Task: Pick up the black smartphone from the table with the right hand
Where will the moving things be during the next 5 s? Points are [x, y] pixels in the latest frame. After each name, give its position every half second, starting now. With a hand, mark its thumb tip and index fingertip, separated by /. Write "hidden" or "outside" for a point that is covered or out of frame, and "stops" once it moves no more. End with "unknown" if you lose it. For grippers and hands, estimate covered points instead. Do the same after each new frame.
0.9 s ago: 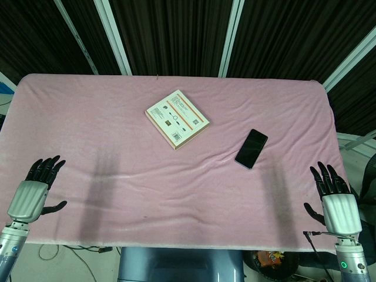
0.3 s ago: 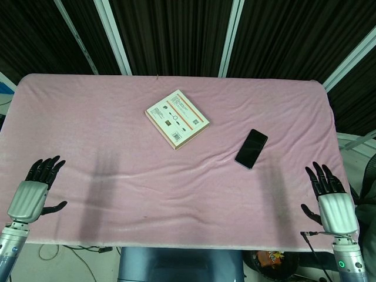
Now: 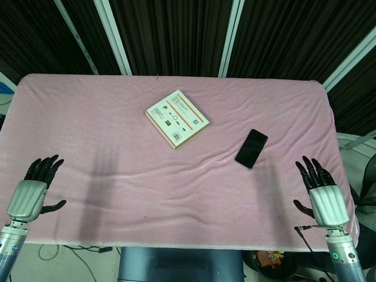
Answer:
black smartphone: [251, 149] [251, 149] [251, 149] [251, 149] [251, 149] [255, 152] [254, 152] [251, 152] [245, 152] [251, 157] [264, 166]
right robot hand: [294, 200]/[296, 162] [269, 173]/[261, 136] [258, 163]/[245, 141] [256, 160]/[236, 142] [258, 158]/[238, 139] [259, 161]/[242, 144] [258, 162]/[241, 146] [255, 163]/[239, 146] [251, 164]/[236, 143] [253, 171]/[246, 149] [263, 182]/[261, 161]

